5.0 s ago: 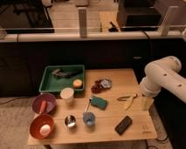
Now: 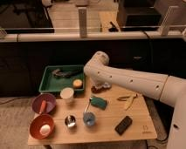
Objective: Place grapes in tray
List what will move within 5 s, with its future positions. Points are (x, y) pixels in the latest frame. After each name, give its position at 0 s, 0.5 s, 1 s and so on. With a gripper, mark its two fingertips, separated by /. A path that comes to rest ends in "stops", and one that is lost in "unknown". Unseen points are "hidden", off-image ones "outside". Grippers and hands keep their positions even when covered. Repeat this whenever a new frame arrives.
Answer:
robot's right gripper: (98, 87)/(97, 86) (96, 85)/(96, 84) (95, 82)/(95, 81) (94, 80)/(94, 79) (92, 78)/(92, 77) (90, 76)/(90, 75) (88, 73)/(87, 72) (85, 70)/(85, 68) (86, 73)/(83, 66) (95, 83)/(87, 69) (99, 86)/(88, 73)

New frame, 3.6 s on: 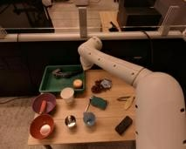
robot's right gripper: (85, 69)/(84, 68) (88, 75)/(84, 66) (95, 84)/(87, 70) (100, 87)/(88, 74) (100, 91)/(89, 79) (100, 94)/(89, 82) (98, 92)/(92, 85) (97, 89)/(96, 88) (98, 86)/(97, 84) (99, 91)/(93, 82) (99, 91)/(91, 79)

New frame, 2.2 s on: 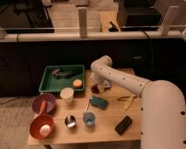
robot's right gripper: (100, 92)/(89, 80) (100, 94)/(89, 83) (98, 91)/(93, 86) (97, 88)/(97, 87) (98, 87)/(95, 83) (100, 91)/(92, 79) (99, 90)/(91, 79) (99, 91)/(89, 78) (99, 91)/(91, 80) (96, 88)/(94, 84) (96, 85)/(95, 84)

